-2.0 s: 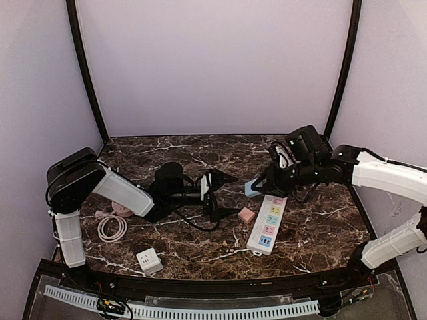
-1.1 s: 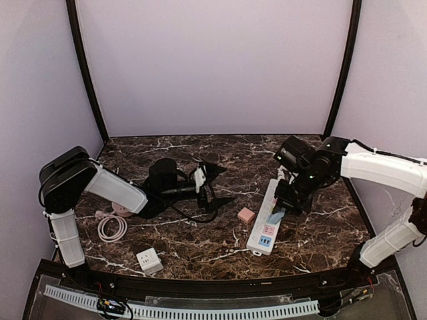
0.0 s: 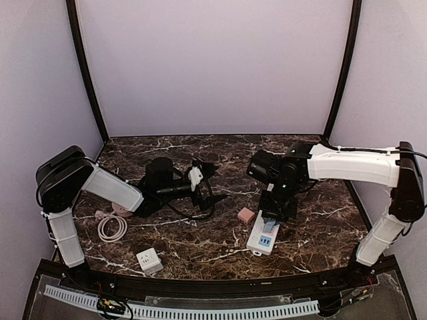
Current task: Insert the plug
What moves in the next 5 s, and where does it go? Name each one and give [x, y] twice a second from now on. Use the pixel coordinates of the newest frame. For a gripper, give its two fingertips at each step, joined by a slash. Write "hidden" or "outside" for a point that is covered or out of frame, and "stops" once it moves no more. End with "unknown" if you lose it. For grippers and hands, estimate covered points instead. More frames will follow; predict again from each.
left gripper: [219, 167]/[227, 196] [219, 167]/[227, 196] [219, 167]/[227, 196] [219, 167]/[227, 196] [219, 167]/[227, 196] [219, 167]/[227, 196] [219, 167]/[227, 196] [221, 171]/[227, 201] [225, 181]/[226, 210] [235, 189]/[230, 216] [245, 197]/[237, 221]
right gripper: [264, 221]/[276, 225] [263, 222]/[275, 225] [263, 222]/[275, 225] [263, 223]/[275, 226] [262, 223]/[274, 226] [262, 224]/[274, 227] [262, 225]/[274, 227] [262, 225]/[274, 227] [257, 218]/[289, 220] [259, 200]/[278, 206] [267, 190]/[274, 200]

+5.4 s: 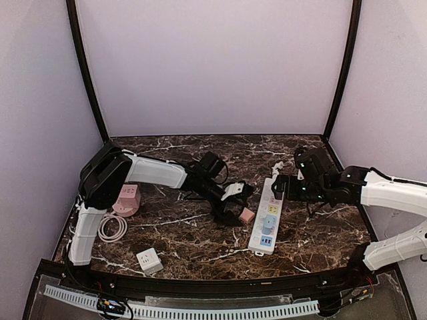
blue plug: [268, 225] [268, 225] [268, 225] [268, 225] [263, 223] [255, 226] stops
pink plug: [246, 215] [245, 218] [244, 223] [227, 214] [223, 211] [216, 212] [215, 209] [214, 200] [212, 193] stops
white power strip: [268, 216] [268, 216] [268, 216] [267, 216] [256, 215] [244, 218] stops
left gripper: [251, 205]/[243, 225] [247, 210]/[241, 228] [246, 215]/[240, 228] [226, 207]/[225, 221] [221, 204]/[221, 218] [214, 206]/[214, 219] [212, 202]/[213, 216] [210, 193]/[213, 208] [209, 186]/[211, 201] stops
right gripper: [272, 188]/[278, 199] [268, 194]/[276, 203] [263, 201]/[274, 205] [256, 203]/[283, 205] [241, 205]/[266, 203] [225, 211]/[248, 203] [225, 196]/[243, 196] [221, 185]/[230, 192] [212, 189]/[220, 196] [207, 190]/[216, 197] [207, 191]/[215, 197]

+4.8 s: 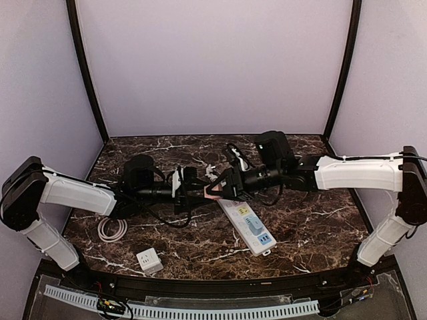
pink plug: [213, 192] [213, 193] [220, 197] [240, 200] [251, 205] [251, 208] [251, 212] [251, 214] stops
left gripper: [209, 185]/[212, 201] [210, 185]/[212, 201] [209, 183]/[210, 212] [207, 179]/[208, 213] [207, 180]/[208, 214] stops
right gripper: [206, 190]/[215, 196] [207, 192]/[216, 197] [214, 197]/[222, 201] [233, 202]/[244, 203] [246, 207]/[257, 202] [246, 210]/[258, 205] [246, 214]/[258, 209] [246, 216]/[258, 211] stops

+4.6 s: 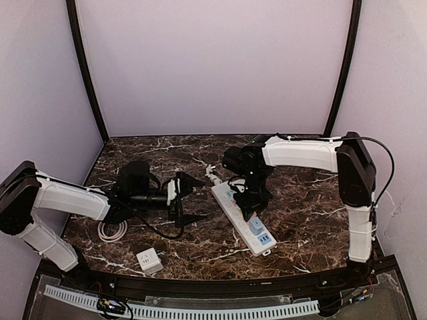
blue plug: [256, 225] [256, 225] [256, 225] [256, 225] [256, 225] [256, 225] [256, 225] [256, 225] [257, 224] [262, 222] [270, 225]
pink plug: [250, 215] [250, 215] [250, 215] [250, 215] [250, 217] [249, 217] [249, 217] [249, 217] [249, 216] [251, 217] [258, 220]
right gripper: [246, 219]/[258, 213] [246, 219]/[258, 213] [246, 219]/[258, 213] [245, 220]/[257, 213] [244, 220]/[257, 213] [243, 220]/[257, 213] [234, 224]/[262, 211] [227, 220]/[257, 208] [227, 219]/[248, 207] [229, 226]/[243, 210] [237, 232]/[248, 215]

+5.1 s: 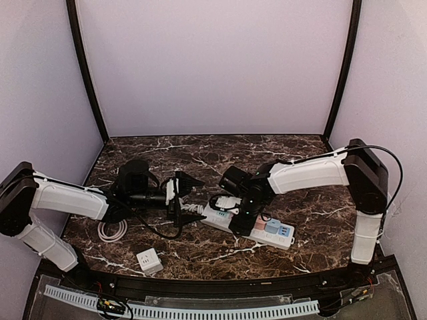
white cube adapter: [149, 261] [149, 261] [149, 261] [149, 261] [149, 261] [149, 261] [150, 262] [157, 263] [178, 256] [193, 242] [200, 241]
left gripper: [205, 183]/[207, 217] [203, 182]/[206, 215] [192, 185]/[202, 212] [173, 203]/[190, 222] [153, 237]/[168, 246] [149, 251]/[158, 264] [150, 254]/[156, 269] [156, 254]/[162, 271] [174, 249]/[183, 265] [187, 234]/[195, 250] [194, 230]/[200, 248]
right gripper: [240, 234]/[250, 216] [232, 231]/[248, 213] [226, 215]/[240, 209] [223, 195]/[235, 203] [226, 179]/[242, 194] [223, 196]/[242, 212] [224, 200]/[244, 217] [224, 203]/[245, 220] [224, 204]/[246, 221] [226, 198]/[238, 231] [221, 202]/[229, 243]

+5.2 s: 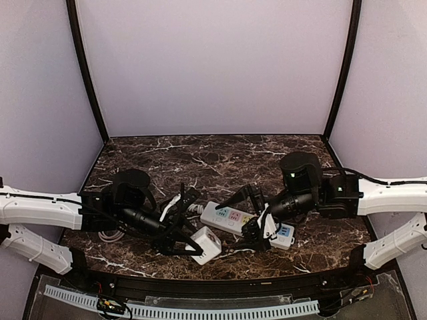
white cube adapter: [204, 245] [212, 243] [217, 242] [218, 243] [218, 240] [219, 232] [220, 220] [221, 209] [232, 211] [234, 206] [235, 205]
left gripper: [198, 233]/[202, 253] [205, 229]/[210, 250] [210, 228]/[216, 248] [211, 228]/[217, 248] [206, 212]/[211, 232] [190, 195]/[199, 213] [170, 188]/[186, 202] [149, 181]/[173, 191] stops
right gripper: [216, 208]/[225, 248] [209, 220]/[223, 253] [209, 225]/[226, 253] [210, 229]/[231, 251] [215, 226]/[231, 248] [219, 224]/[231, 239] [219, 223]/[228, 222] [219, 222]/[226, 206] [231, 222]/[236, 207] [232, 215]/[238, 201] [232, 214]/[238, 201]

